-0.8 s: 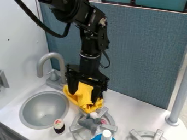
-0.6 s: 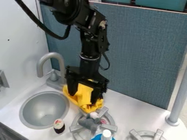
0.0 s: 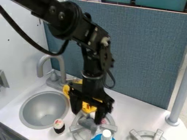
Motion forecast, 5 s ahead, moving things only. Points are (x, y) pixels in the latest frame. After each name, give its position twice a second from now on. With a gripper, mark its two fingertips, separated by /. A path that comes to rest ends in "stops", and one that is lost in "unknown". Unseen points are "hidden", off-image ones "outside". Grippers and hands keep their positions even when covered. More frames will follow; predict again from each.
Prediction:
blue bottle with white cap: (104, 137) (104, 137) (104, 137) (103, 137) (104, 134) (117, 138) hidden hidden hidden hidden hidden
black robot gripper: (75, 114)/(97, 124) (89, 130)/(112, 137) (94, 136)/(116, 139) (96, 138)/(112, 139) (97, 131)/(110, 139) (109, 139)/(123, 139) outside outside outside outside (118, 134)/(150, 139)

